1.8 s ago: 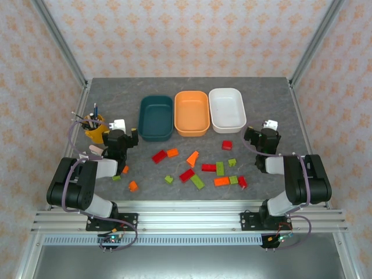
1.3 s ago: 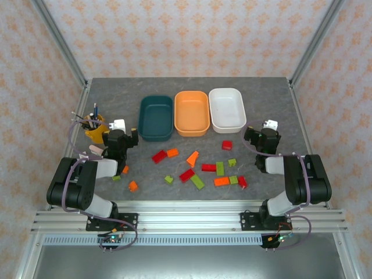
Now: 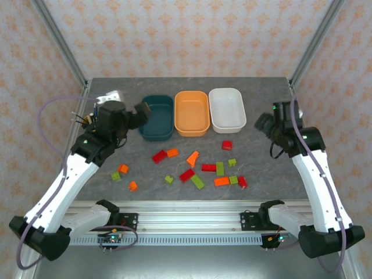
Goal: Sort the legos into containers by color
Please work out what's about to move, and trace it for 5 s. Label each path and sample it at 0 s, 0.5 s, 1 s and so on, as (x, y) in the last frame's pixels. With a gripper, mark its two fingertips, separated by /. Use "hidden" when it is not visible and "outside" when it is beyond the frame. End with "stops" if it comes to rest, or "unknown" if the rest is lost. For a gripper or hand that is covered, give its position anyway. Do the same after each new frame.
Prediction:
small red sloped lego: (242, 183) (242, 183) (242, 183) (242, 183) (241, 183) (239, 177) (235, 144) (228, 119) hidden (226, 118) (226, 118)
square green lego: (233, 180) (233, 180) (233, 177) (232, 174) (231, 171) (229, 170) stops
robot's left gripper: (120, 114)/(142, 106) (164, 156)/(184, 162) (166, 157)/(185, 163) (169, 156)/(187, 162) (174, 157)/(192, 162) (176, 158)/(193, 164) (181, 138)/(200, 139) (180, 109)/(199, 105) (141, 134)/(160, 125) (108, 181)/(123, 169) (109, 184)/(122, 174)
robot's right gripper: (263, 122)/(280, 134) (242, 185)/(255, 189) (239, 186)/(251, 189) (237, 177)/(246, 179) (236, 180)/(248, 183) (238, 182)/(242, 183) (235, 137)/(239, 139) (224, 114)/(228, 115) (218, 104)/(227, 107) (188, 148)/(197, 147) (178, 149)/(187, 148)

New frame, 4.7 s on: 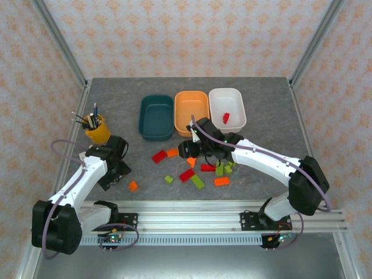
square green lego: hidden hidden (117, 177) (119, 177) hidden hidden hidden (156, 123) stops
robot's left gripper: (109, 185)/(123, 174) (109, 184)/(121, 175) (112, 178)/(120, 172) (114, 177)/(120, 173) (132, 129)/(138, 126) (153, 120)/(159, 118) (149, 122)/(162, 118) (155, 130)/(174, 128) (156, 152)/(175, 152) (160, 152)/(178, 154) (166, 156)/(184, 158)
robot's right gripper: (181, 151)/(190, 149) (178, 150)/(187, 149) (177, 149)/(186, 147) (178, 148)/(187, 147) (192, 118)/(202, 120) (202, 118)/(213, 123) (218, 141)/(230, 147) (216, 174)/(228, 181) (215, 176)/(225, 186) (217, 178)/(224, 186) (219, 180)/(224, 184)

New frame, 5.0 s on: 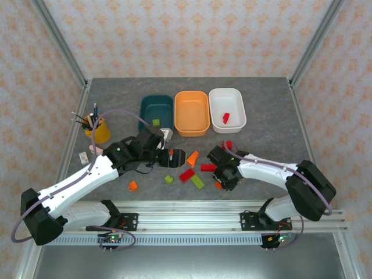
long orange lego: (222, 183) (210, 145) (202, 133) (195, 122) (193, 120) (194, 120) (194, 120) (194, 120) hidden hidden hidden
robot's left gripper: (166, 156)/(184, 157) (167, 144)/(183, 139) (153, 124)/(169, 114) (150, 125)/(167, 115) (132, 137)/(151, 128) (114, 164)/(133, 158) (115, 167)/(129, 165) (121, 167)/(127, 166) (135, 146)/(142, 146) (183, 118)/(189, 118) (192, 126)/(198, 126)
robot's right gripper: (219, 180)/(224, 184) (208, 142)/(213, 145) (190, 115)/(195, 116) (187, 118)/(196, 120) (188, 102)/(199, 104) (176, 157)/(187, 154) (170, 154)/(181, 151) (170, 154)/(181, 151) (186, 139)/(198, 138) (227, 117)/(239, 123) (230, 122)/(242, 128)

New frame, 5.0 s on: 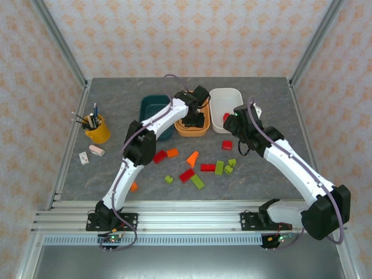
square red lego: (227, 145) (227, 145) (227, 145) (227, 145) hidden (222, 124) (221, 124) hidden hidden hidden hidden
small green lego: (169, 180) (169, 180) (169, 180) (169, 180) (169, 180) (169, 180) (169, 180) (168, 172) (167, 164) (166, 155) (161, 147)
robot's left gripper: (192, 126)/(198, 126) (190, 126)/(203, 126) (176, 119)/(192, 117) (165, 138)/(181, 133) (175, 122)/(191, 117) (175, 117)/(191, 112) (157, 147)/(172, 141) (161, 180)/(174, 170) (166, 182)/(173, 177) (168, 163)/(171, 161) (149, 127)/(153, 126)
robot's right gripper: (230, 122)/(242, 128) (226, 140)/(242, 145) (221, 145)/(233, 146) (223, 145)/(231, 146) (223, 112)/(231, 114) (219, 123)/(227, 125) (217, 116)/(228, 118) (196, 165)/(206, 160) (199, 163)/(208, 159) (200, 149)/(211, 147) (184, 127)/(195, 128)

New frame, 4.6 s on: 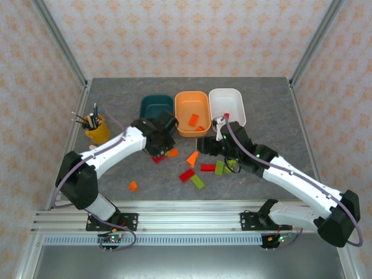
small green lego: (166, 153) (159, 145) (152, 137) hidden hidden hidden hidden hidden hidden hidden hidden
long red lego: (208, 167) (208, 167) (208, 167) (208, 167) (208, 167) (208, 167) (210, 157) hidden (234, 122) stops
robot's left gripper: (164, 152)/(168, 150) (148, 128)/(152, 127) (146, 134)/(152, 133) (143, 122)/(155, 119) (153, 126)/(169, 123) (157, 152)/(172, 151) (158, 152)/(174, 151) (169, 136)/(185, 134) (179, 126)/(195, 123) (171, 129)/(189, 126) (129, 171)/(146, 164)
robot's right gripper: (199, 141)/(209, 140) (182, 126)/(192, 127) (182, 128)/(192, 130) (193, 125)/(204, 128) (208, 142)/(218, 151) (207, 160)/(212, 171) (206, 164)/(208, 168) (231, 118)/(234, 122) (234, 122)/(237, 124) (229, 118)/(238, 123) (190, 131)/(201, 131)

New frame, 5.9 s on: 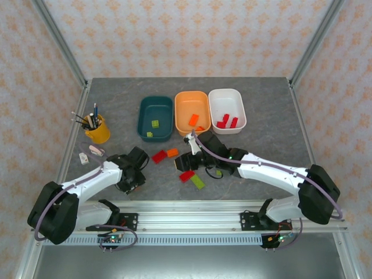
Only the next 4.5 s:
small orange lego: (133, 186) hidden hidden (195, 127) (195, 127) (195, 127) hidden (195, 127) stops
robot's left gripper: (132, 189)/(138, 184) (145, 150)/(152, 147) (189, 117)/(195, 116) (195, 127)/(201, 126) (192, 124)/(205, 122) (172, 110)/(190, 107) (139, 147)/(157, 143) (129, 155)/(147, 150) (107, 160)/(125, 151) (103, 162)/(121, 153)
robot's right gripper: (176, 162)/(184, 158) (191, 130)/(201, 130) (221, 103)/(232, 109) (221, 108)/(233, 117) (222, 111)/(234, 119) (212, 124)/(226, 128) (192, 144)/(207, 147) (179, 159)/(194, 160) (153, 158)/(169, 159) (149, 155)/(164, 160)

